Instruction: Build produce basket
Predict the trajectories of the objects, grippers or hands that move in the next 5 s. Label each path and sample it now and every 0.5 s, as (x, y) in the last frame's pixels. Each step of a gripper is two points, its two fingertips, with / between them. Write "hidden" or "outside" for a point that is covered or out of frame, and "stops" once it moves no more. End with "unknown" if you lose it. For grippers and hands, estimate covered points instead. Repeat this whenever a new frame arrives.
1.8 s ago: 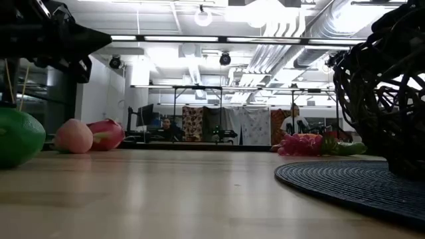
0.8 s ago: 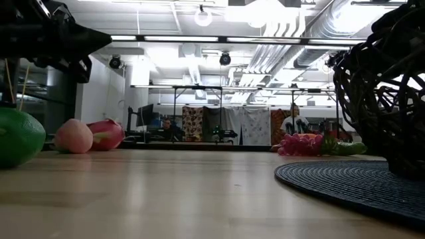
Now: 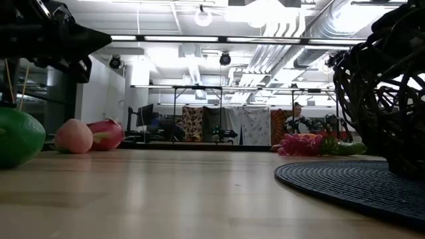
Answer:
robot's left gripper: (111, 40)/(111, 39) (111, 40)/(111, 39) (107, 7)/(107, 6) (130, 13)/outside (90, 79)/(110, 72) (68, 105)/(91, 109) (69, 118)/(93, 123) (68, 123)/(92, 130) (64, 129)/(88, 138) (65, 131)/(89, 141) (66, 132)/(86, 140)

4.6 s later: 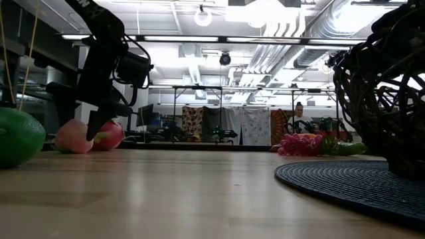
pink peach: (74, 137) (74, 137) (120, 88) (153, 34) (164, 5) (173, 1) (186, 1) (194, 0) stops
robot's left gripper: (65, 132)/(88, 141) (68, 132)/(87, 138) (107, 103)/(126, 97) (150, 29)/(156, 9) (163, 14)/outside (164, 1)/outside outside outside outside stops
robot's right gripper: (336, 64)/(336, 64) (336, 64)/(336, 64) (336, 64)/(336, 64) (336, 64)/(336, 64) (331, 65)/(331, 65) (342, 2)/(342, 2) outside outside outside outside outside

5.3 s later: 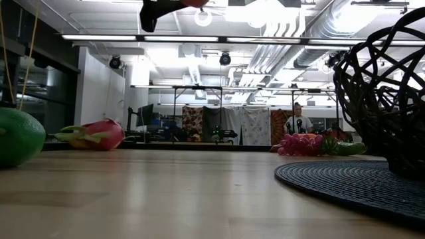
pink peach: (194, 0) hidden hidden hidden hidden hidden hidden hidden (424, 94) (424, 109) (424, 127)
robot's right gripper: outside outside/(247, 2) outside outside outside outside outside outside outside outside outside

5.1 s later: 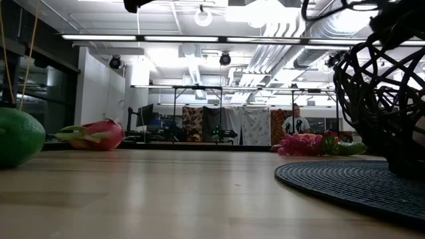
green cucumber: (348, 149) (348, 149) (348, 149) (348, 149) (348, 149) (349, 149) (350, 149) (351, 141) (330, 97) (299, 48) hidden
robot's right gripper: outside outside/(339, 10) outside outside (296, 60)/(316, 67) (341, 132)/(365, 124) (342, 150)/(363, 143) (351, 153)/(360, 150) (335, 107)/(342, 106) (275, 19)/(278, 27) outside

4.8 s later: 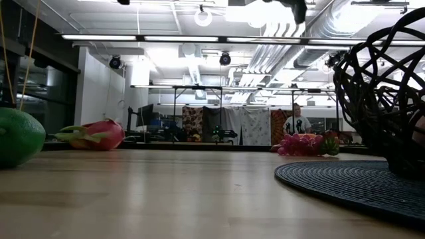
robot's right gripper: outside outside outside outside outside outside outside outside outside outside (257, 2)/(260, 28)

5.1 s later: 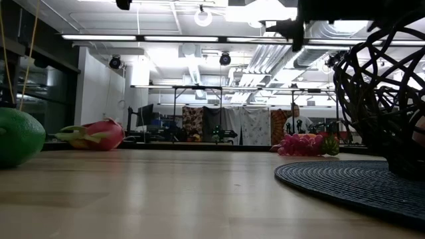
green avocado: (11, 137) (11, 137) (11, 137) (12, 137) (15, 137) (26, 138) (64, 104) (118, 52) hidden hidden hidden
robot's left gripper: outside outside outside (75, 58)/(18, 26) (58, 124)/outside (62, 144)/outside (64, 142)/(18, 141) outside outside outside outside
robot's right gripper: outside/(256, 17) outside/(244, 11) outside/(244, 8) outside/(245, 12) outside/(247, 20) outside/(247, 21) outside/(247, 22) outside outside outside/(226, 1) outside

